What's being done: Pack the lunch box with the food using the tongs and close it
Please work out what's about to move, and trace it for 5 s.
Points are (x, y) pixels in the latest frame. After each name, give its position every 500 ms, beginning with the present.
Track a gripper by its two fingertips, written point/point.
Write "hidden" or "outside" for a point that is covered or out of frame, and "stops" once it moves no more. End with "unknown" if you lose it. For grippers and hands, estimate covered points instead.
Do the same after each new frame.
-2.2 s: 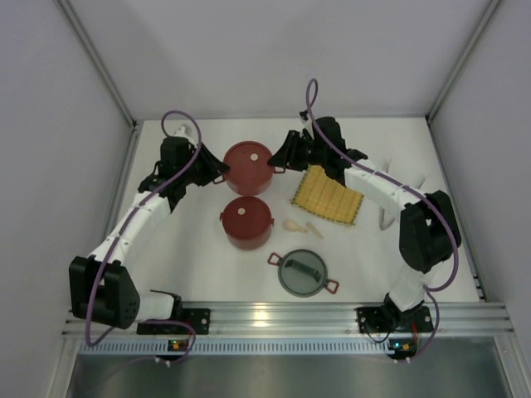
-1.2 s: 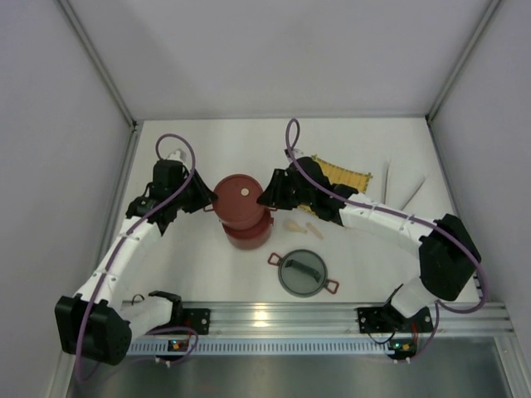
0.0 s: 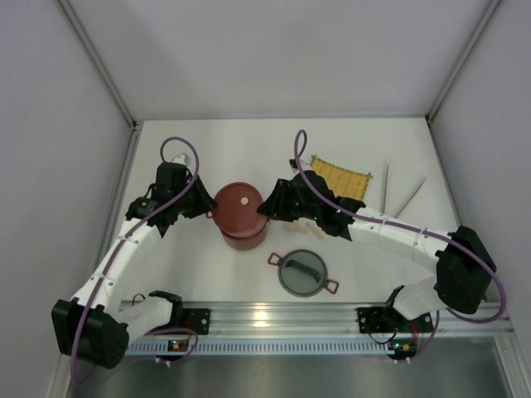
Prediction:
robot's left gripper: (210, 207)/(216, 204) (208, 207)/(214, 205) (207, 208)/(213, 206) (208, 208)/(214, 206) (209, 210)/(215, 207) (209, 211)/(214, 208) (207, 211)/(212, 209) (205, 213)/(211, 211) (204, 214)/(209, 212) stops

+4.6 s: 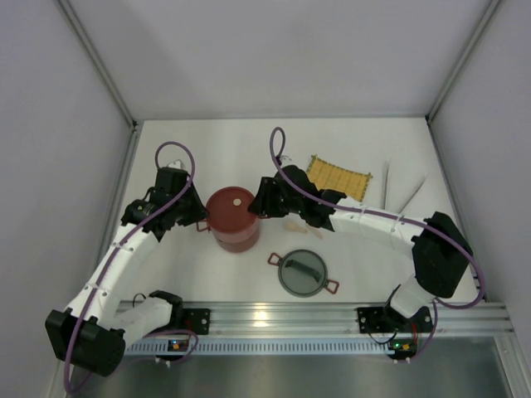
robot's right gripper: (249, 209)/(257, 209) (248, 208)/(257, 208) (246, 207)/(255, 207) (243, 206)/(254, 206) (244, 207)/(259, 207) (255, 205)/(272, 204) (281, 198)/(285, 199) (275, 216)/(277, 215) (269, 215)/(271, 215) (275, 209)/(277, 209) (275, 202)/(277, 202)

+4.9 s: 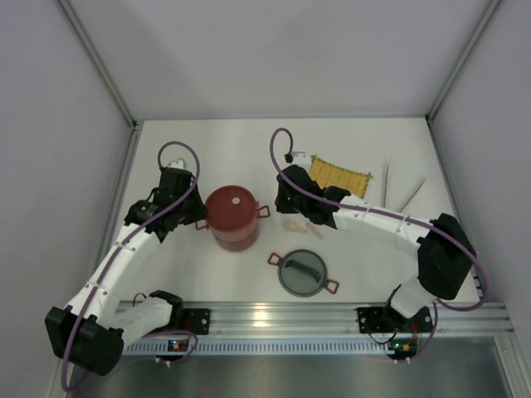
robot's right gripper: (276, 201)/(279, 201) (269, 208)/(271, 208) (266, 213)/(267, 213) (262, 214)/(263, 214) (262, 212)/(263, 212) (267, 204)/(267, 204) (266, 211)/(266, 211) (260, 213)/(260, 213) (268, 201)/(268, 201) (254, 191)/(254, 191) (243, 203)/(243, 202)

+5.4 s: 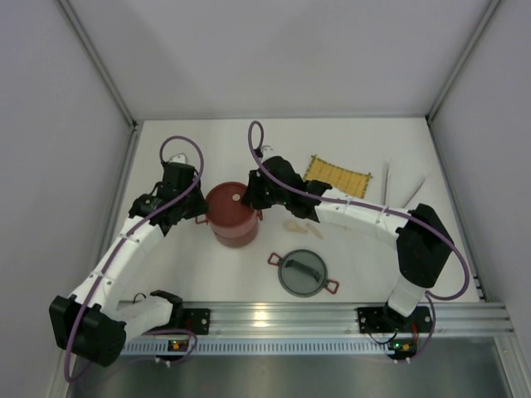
robot's left gripper: (201, 208)/(207, 206) (192, 204)/(203, 200) (176, 204)/(184, 199) (179, 223)/(185, 219) (188, 221)/(194, 217) (195, 226)/(201, 222) (198, 226)/(204, 222) (191, 224)/(200, 218) (181, 210)/(191, 202) (180, 199)/(191, 191) (185, 194)/(196, 187)
robot's right gripper: (242, 201)/(243, 201) (242, 199)/(243, 198) (241, 197)/(242, 197) (241, 197)/(241, 197) (240, 195)/(240, 195) (240, 195)/(240, 195) (241, 193)/(241, 193) (241, 193)/(241, 193) (241, 193)/(241, 193) (242, 192)/(242, 192) (250, 191)/(250, 191)

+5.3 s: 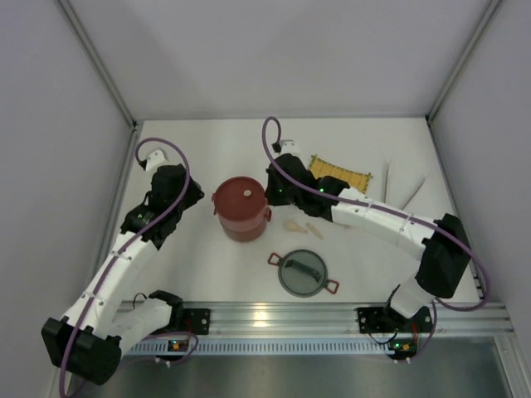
robot's right gripper: (266, 193)/(267, 193) (298, 202)/(302, 202) (297, 225)/(305, 224) (292, 226)/(300, 224) (292, 225)/(300, 223) (294, 227)/(303, 225) (293, 230)/(300, 228) (297, 232)/(304, 230) stops

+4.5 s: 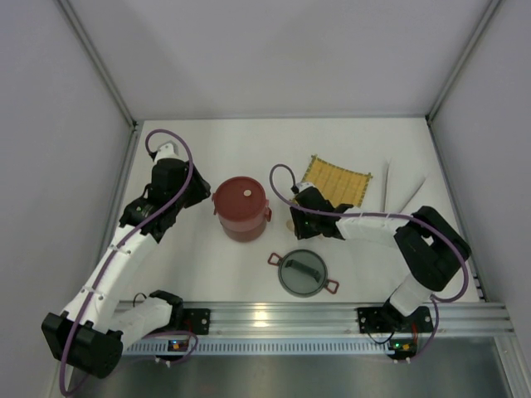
small beige spoon: (297, 227) (300, 226) (302, 222) (301, 199) (278, 173) (247, 184) (235, 194) (230, 199) stops
robot's right gripper: (295, 232)/(302, 230) (298, 232)/(301, 231) (302, 230)/(304, 229) (302, 207)/(304, 207) (284, 177)/(286, 176) (244, 191)/(246, 190) (237, 201)/(239, 200) (231, 203)/(235, 201) (230, 203)/(237, 199) (283, 198)/(293, 195) (311, 225)/(320, 223)

